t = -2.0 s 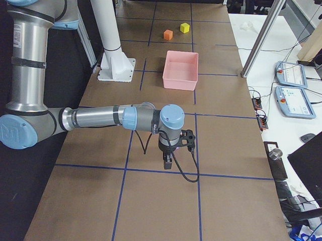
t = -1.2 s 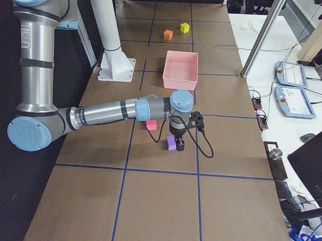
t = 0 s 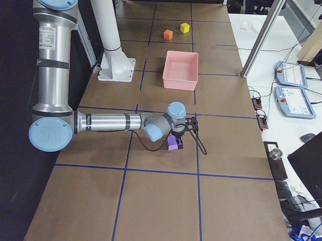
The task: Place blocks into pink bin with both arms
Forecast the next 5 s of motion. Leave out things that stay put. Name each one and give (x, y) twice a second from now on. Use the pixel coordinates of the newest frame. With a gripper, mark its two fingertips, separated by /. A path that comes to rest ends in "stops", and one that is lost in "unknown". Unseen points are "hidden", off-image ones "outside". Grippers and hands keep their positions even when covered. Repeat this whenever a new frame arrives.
purple block: (172, 143) (172, 143) (173, 143) (174, 138) (177, 122) (178, 102) (179, 83) (181, 76) stops
robot's left gripper: outside outside outside outside outside outside outside outside outside/(184, 1) (189, 13)/(183, 17) (190, 18)/(183, 21)
robot's right gripper: (177, 133)/(180, 147) (174, 134)/(176, 148) (170, 139)/(173, 151) (171, 137)/(173, 146) (178, 114)/(180, 122) (184, 79)/(184, 86) (181, 63)/(180, 69) (184, 59)/(182, 67) (194, 67)/(194, 76) (203, 89)/(207, 100) (199, 112)/(206, 126)

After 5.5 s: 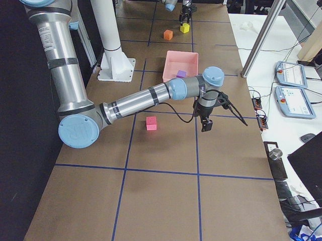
yellow block: (185, 28) (185, 28) (186, 28) (189, 28) (192, 29) (182, 44) (180, 54) (178, 63) (177, 66) stops
pink-red block: (151, 124) (151, 124) (151, 124) (151, 124) (151, 124) (151, 124) (151, 124) (151, 124) (151, 124) (151, 124) (154, 117)
robot's left gripper: (187, 23)/(181, 25) (186, 26)/(180, 28) (185, 29)/(181, 30) (190, 29)/(186, 31) (192, 28)/(189, 30) (182, 42)/(181, 46) (180, 45)/(179, 52) stops
robot's right gripper: (196, 117)/(203, 131) (196, 117)/(203, 131) (195, 118)/(202, 132) (193, 119)/(199, 133) (185, 122)/(190, 136) (183, 121)/(189, 135) (179, 114)/(182, 128) (167, 113)/(169, 125) (159, 113)/(160, 125) (154, 116)/(156, 127) (151, 120)/(152, 130)

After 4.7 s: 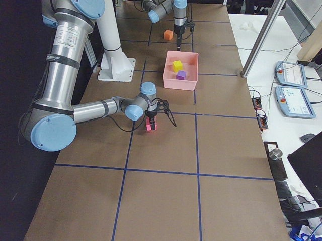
pink-red block: (151, 124) (156, 112) (161, 101) (165, 93) (169, 86) (173, 80) stops
robot's left gripper: (180, 45)/(179, 51) (179, 45)/(178, 51) (179, 40)/(176, 46) (181, 31)/(176, 36) (183, 23)/(177, 28) (181, 23)/(175, 27) (177, 23)/(172, 27) (175, 26)/(172, 31) (173, 29)/(169, 34) (171, 31)/(168, 36) (169, 34)/(166, 38)
robot's right gripper: (152, 118)/(154, 129) (151, 120)/(152, 128) (157, 103)/(157, 110) (173, 74)/(172, 80) (174, 64)/(173, 71) (174, 64)/(172, 72) (179, 70)/(179, 80) (182, 86)/(184, 97) (181, 94)/(184, 105) (180, 96)/(183, 107) (179, 97)/(183, 108)

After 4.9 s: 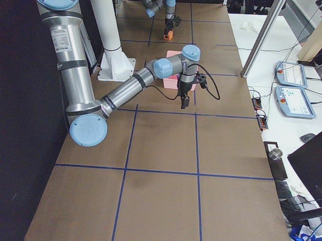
orange block: (168, 35) (168, 34) (170, 34) (177, 35) (182, 44) (186, 57) (191, 70) stops
robot's left gripper: (170, 33)/(166, 38) (169, 35)/(166, 38) (170, 33)/(167, 36) (177, 33)/(175, 36) (186, 44)/(186, 48) (189, 46)/(189, 52) (190, 35)/(188, 41) (193, 14)/(189, 18) outside outside outside
robot's right gripper: (179, 96)/(183, 108) (180, 97)/(184, 109) (183, 109)/(189, 121) (178, 125)/(185, 139) (172, 130)/(179, 145) (168, 134)/(175, 149) (160, 139)/(165, 155) (152, 146)/(155, 164) stops

